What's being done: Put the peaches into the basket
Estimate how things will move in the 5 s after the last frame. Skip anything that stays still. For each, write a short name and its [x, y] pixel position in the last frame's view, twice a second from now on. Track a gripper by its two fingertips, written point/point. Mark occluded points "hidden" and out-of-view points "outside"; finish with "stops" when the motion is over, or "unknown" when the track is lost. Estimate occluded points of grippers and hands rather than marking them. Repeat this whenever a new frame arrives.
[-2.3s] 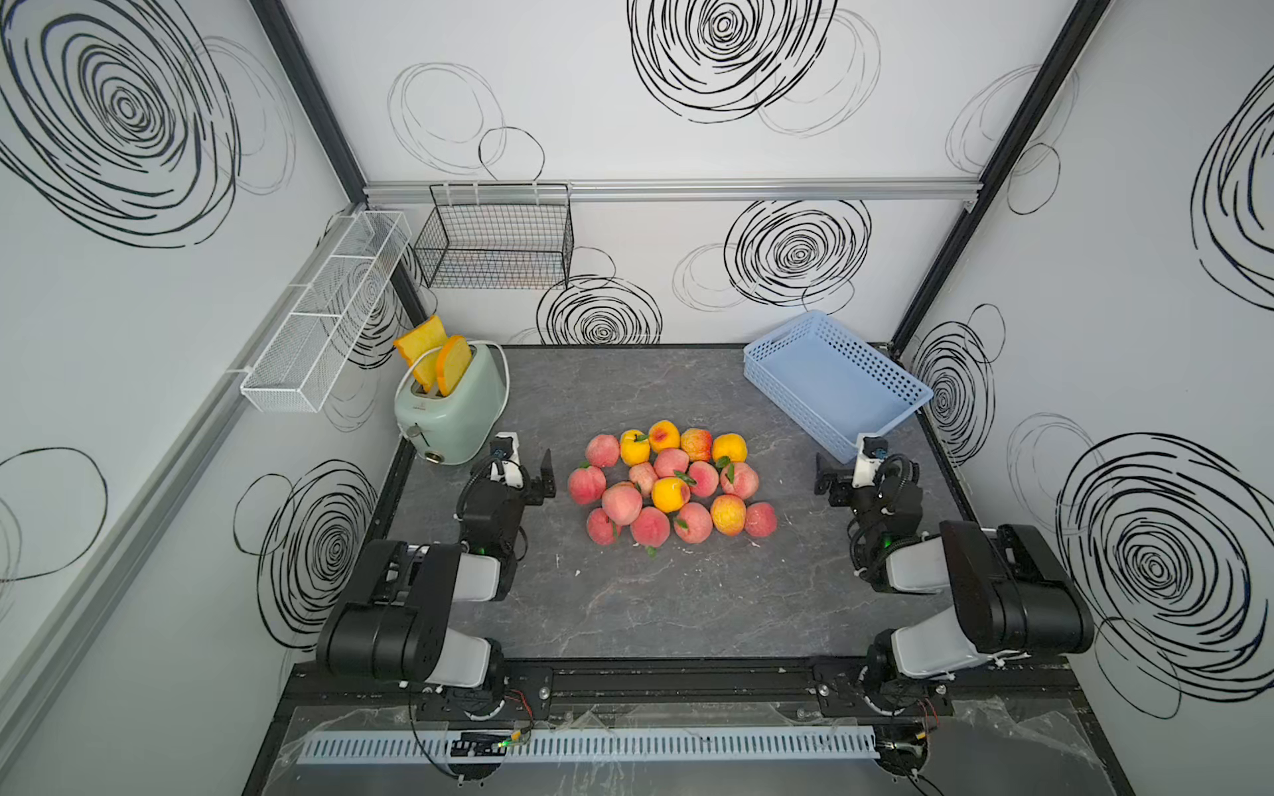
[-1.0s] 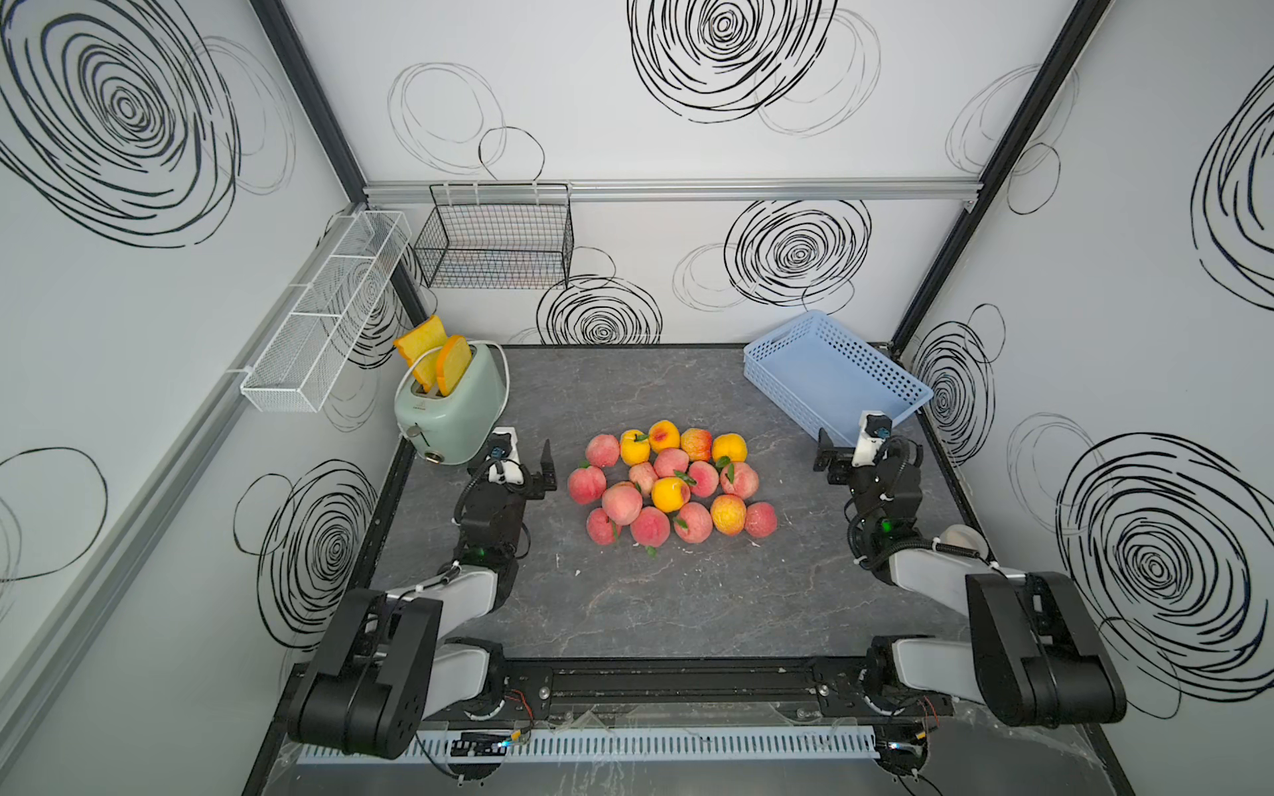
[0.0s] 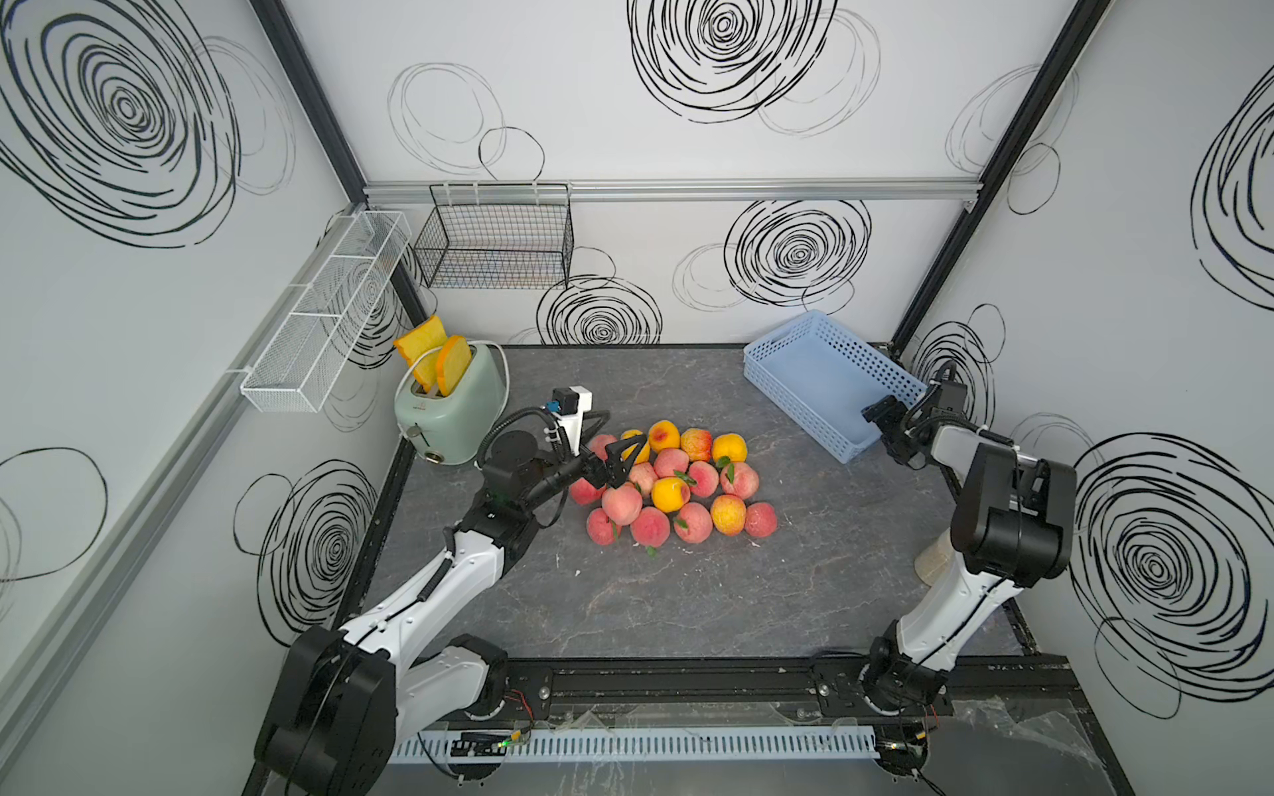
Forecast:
blue plastic basket: [834, 384] [830, 382] [799, 381] [763, 377] [720, 377] [691, 386] stops
left gripper: [609, 414]/[647, 440] [637, 426]/[663, 464] [637, 430]/[663, 466] [633, 431]/[660, 464] [616, 425]/[649, 449] [599, 420]/[637, 436] [599, 422]/[637, 437] [599, 422]/[637, 438] [631, 438]/[661, 471] [665, 482]/[686, 527] [671, 492]/[692, 538]
right gripper: [864, 416]/[888, 398] [870, 422]/[892, 404] [850, 418]/[868, 398] [824, 407]/[837, 385] [786, 393]/[794, 371] [754, 392]/[760, 370] [754, 395]/[760, 373] [750, 398]/[757, 376] [768, 398]/[777, 373] [766, 468]/[778, 445] [753, 516]/[762, 489]

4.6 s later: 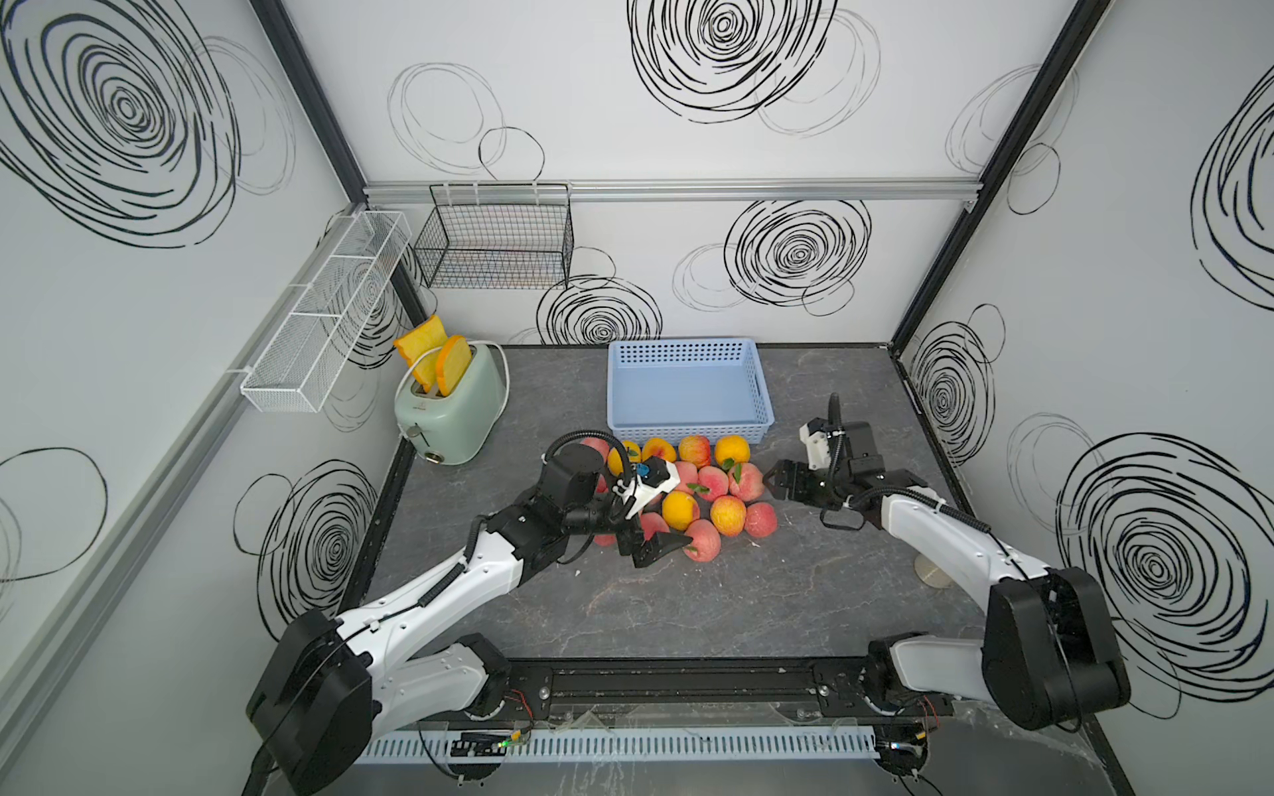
pink peach: [760, 519] [760, 519] [766, 517] [772, 506] [773, 454] [764, 412] [751, 396] [736, 383] [735, 400] stops
left gripper: [671, 492]/[691, 539] [671, 492]/[693, 537] [671, 490]/[693, 535] [672, 488]/[694, 534] [674, 484]/[696, 531] [673, 479]/[695, 526] [669, 474]/[691, 519] [666, 471]/[688, 515] [663, 467]/[686, 511] [660, 465]/[684, 507] [657, 460]/[679, 499]
right gripper: [764, 486]/[776, 464] [751, 523]/[758, 496] [754, 527]/[760, 499] [763, 516]/[769, 488] [765, 465]/[771, 438] [757, 424]/[763, 398] [745, 408]/[751, 382] [729, 397]/[733, 371] [722, 411]/[726, 387] stops

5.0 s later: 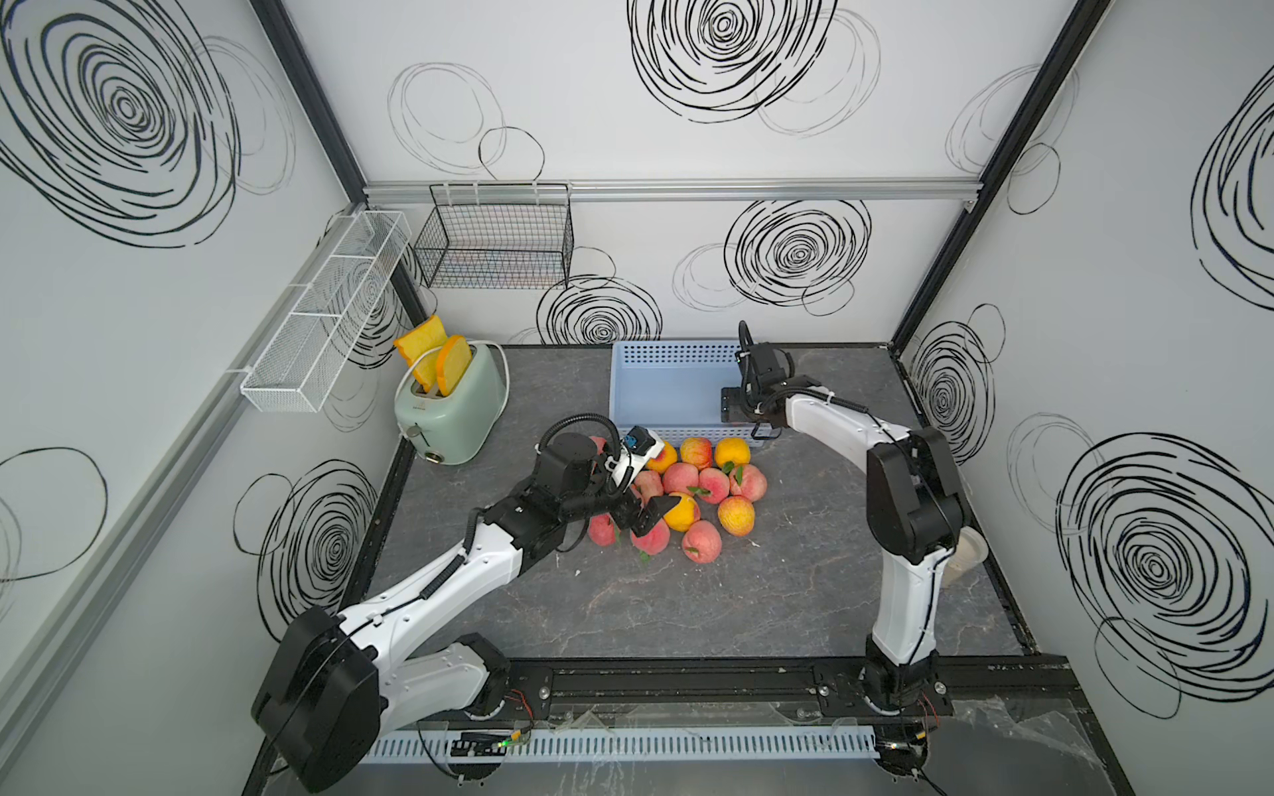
pink peach: [595, 454] hidden hidden [595, 454] [594, 452] [589, 452] [601, 432] [620, 406] [635, 396] [648, 408] [659, 418]
left gripper: [657, 460]/[679, 499] [631, 448]/[653, 478] [613, 437]/[626, 461] [601, 427]/[606, 447] [605, 430]/[606, 452] [601, 433]/[601, 455] [613, 415]/[612, 439] [632, 389]/[629, 417] [648, 381]/[643, 410] [662, 395]/[655, 421] [674, 406]/[666, 432]
right gripper: [721, 420]/[725, 390] [724, 445]/[735, 413] [711, 489]/[731, 457] [701, 523]/[729, 492] [701, 523]/[729, 492] [699, 522]/[729, 490] [699, 517]/[729, 485] [699, 511]/[729, 478] [698, 506]/[728, 472] stops

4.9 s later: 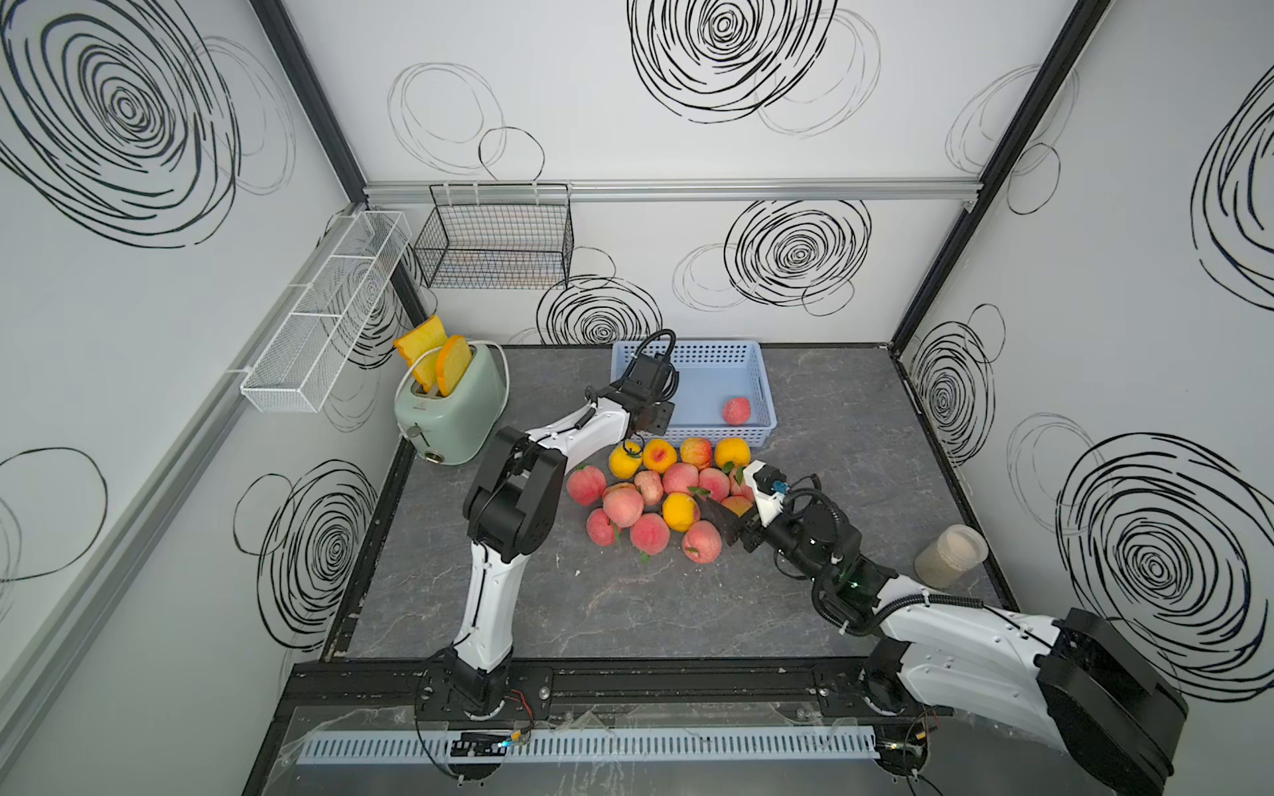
pink peach with leaf: [746, 482] [746, 482] [746, 482] [746, 482] [746, 482] [746, 482] [746, 482] [747, 482] [754, 476] [758, 440] [741, 406]
left gripper: [673, 406]/[665, 432] [677, 404]/[669, 432] [666, 400]/[660, 430] [655, 405]/[656, 435] [651, 444]/[672, 471] [663, 456]/[684, 488] stops
right gripper: [697, 501]/[727, 468] [697, 501]/[727, 468] [698, 503]/[728, 469] [712, 501]/[734, 468] [764, 491]/[761, 462] [758, 484]/[772, 462] [745, 484]/[760, 464] [739, 484]/[754, 464] [742, 478]/[758, 459] [746, 442]/[764, 425] [729, 410]/[745, 392]

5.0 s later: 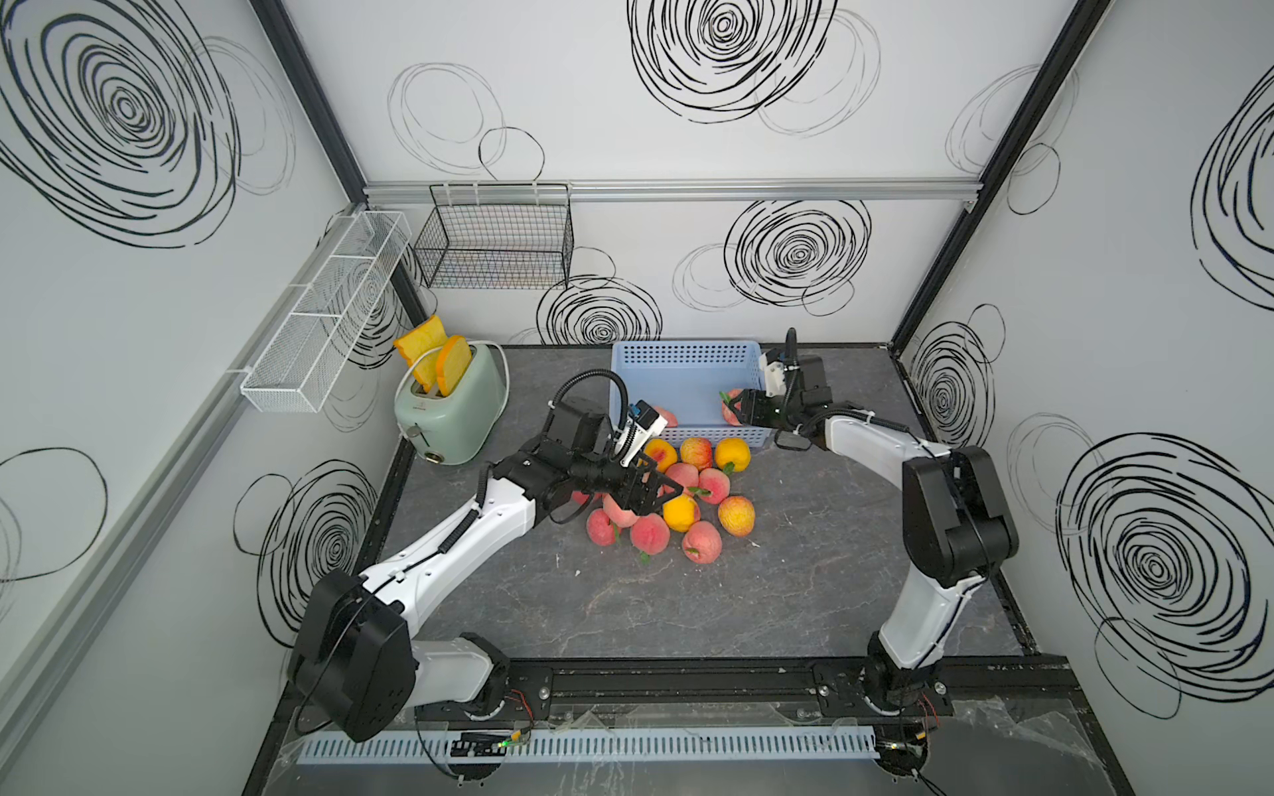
pink peach with leaf: [741, 406] [711, 408] stops
left gripper: [663, 456]/[685, 488] [659, 452]/[679, 484] [656, 451]/[677, 482] [654, 450]/[675, 480] [644, 446]/[668, 472] [629, 444]/[650, 462] [633, 462]/[638, 484] [648, 485]/[635, 516] [651, 489]/[637, 521] [647, 486]/[633, 519] [649, 469]/[637, 503]
right gripper: [729, 410]/[745, 392] [697, 414]/[707, 394] [700, 417]/[706, 394] [704, 419]/[705, 394] [729, 459]/[723, 428] [749, 513]/[736, 476] [749, 539]/[732, 498] stops

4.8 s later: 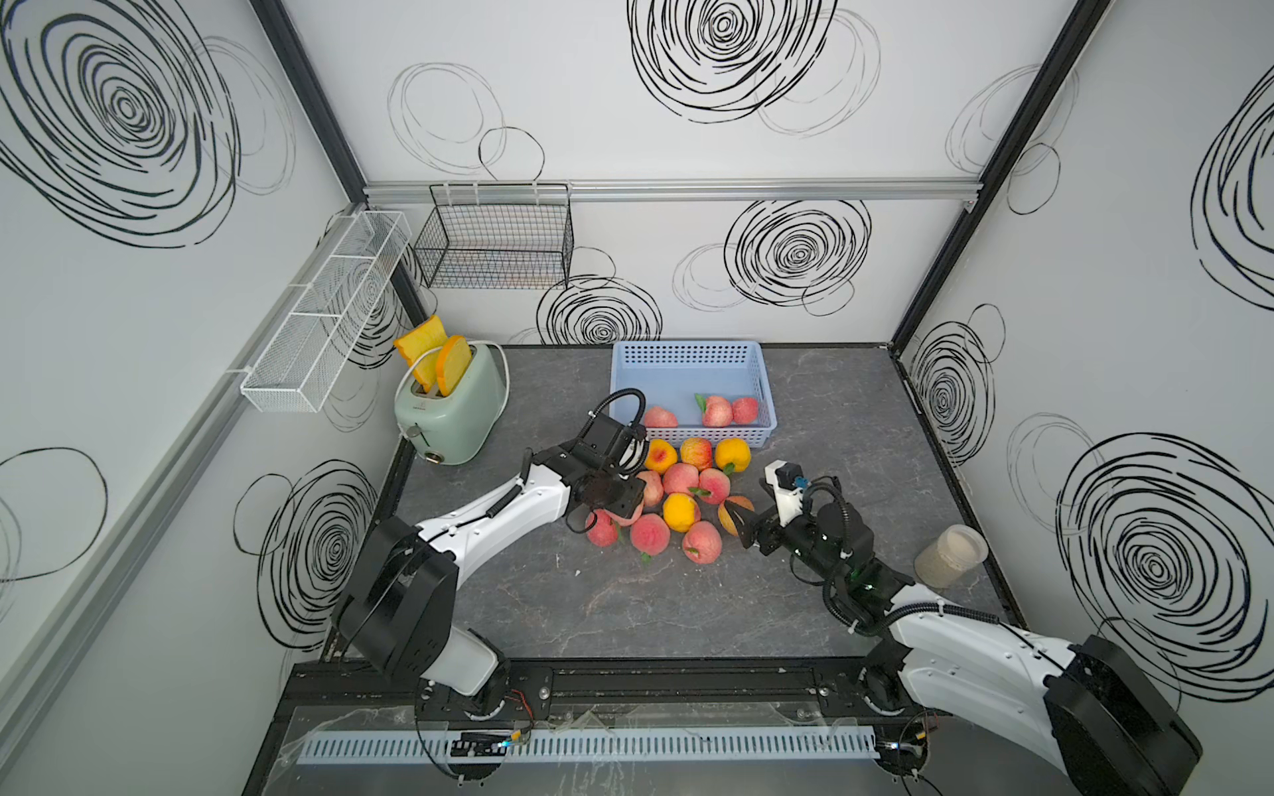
pink peach with leaf: [625, 505] [639, 469] [654, 432] [665, 404] [668, 411] [678, 415] [689, 420] stops
left gripper: [645, 484]/[631, 517] [656, 448]/[645, 481] [668, 412]/[659, 445] [677, 386]/[671, 418] [681, 394]/[673, 424] [689, 391]/[681, 423] [685, 386]/[674, 421] [654, 404]/[655, 432] [623, 440]/[645, 456] stops

